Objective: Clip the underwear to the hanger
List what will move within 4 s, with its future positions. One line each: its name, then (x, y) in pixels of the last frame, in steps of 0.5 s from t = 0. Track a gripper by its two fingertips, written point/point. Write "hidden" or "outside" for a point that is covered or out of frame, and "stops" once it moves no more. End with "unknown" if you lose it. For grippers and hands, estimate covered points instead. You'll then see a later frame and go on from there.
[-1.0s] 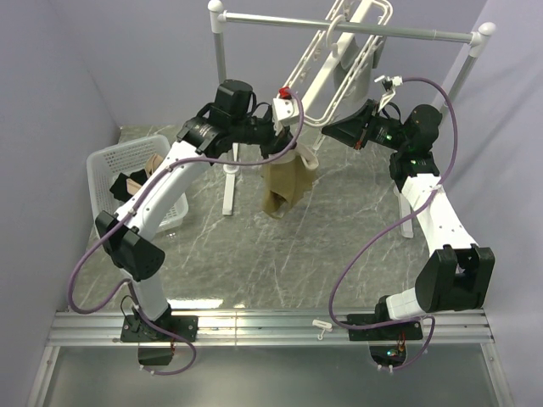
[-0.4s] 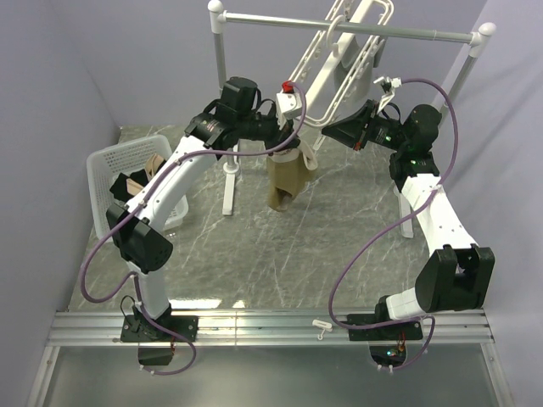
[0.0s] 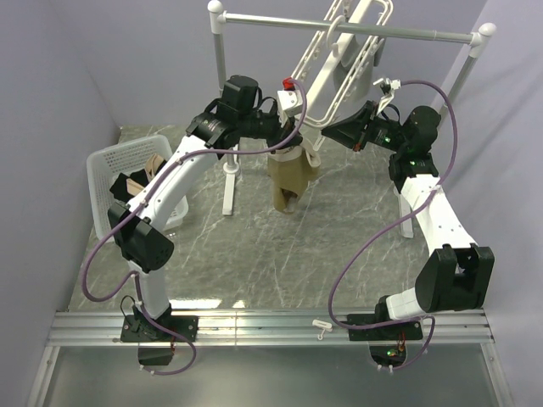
olive-brown underwear: (292, 174) (295, 175) (297, 175) (296, 175) (296, 173) (302, 171) (295, 167) (283, 164) (296, 159)
white clip hanger: (339, 59) (339, 60) (339, 60) (337, 58) (333, 55) (336, 58) (334, 64) stops
grey underwear: (357, 73) (357, 73) (357, 71) (353, 65) (338, 54) (354, 64) (363, 81) (360, 89) (361, 77)
robot's left gripper: (305, 142)/(305, 142) (311, 143)/(311, 143) (314, 142)/(314, 142) (315, 142)/(315, 142) (315, 142)/(315, 142) (314, 141)/(315, 143) (296, 133)/(306, 162) (251, 128)/(272, 153) (204, 158)/(230, 170)
robot's right gripper: (322, 130)/(322, 130) (321, 131)/(321, 131) (321, 131)/(321, 131) (320, 134)/(321, 131) (319, 136)/(322, 130) (324, 146)/(331, 135) (334, 159)/(344, 145) (345, 165)/(360, 153) (355, 177)/(375, 168)

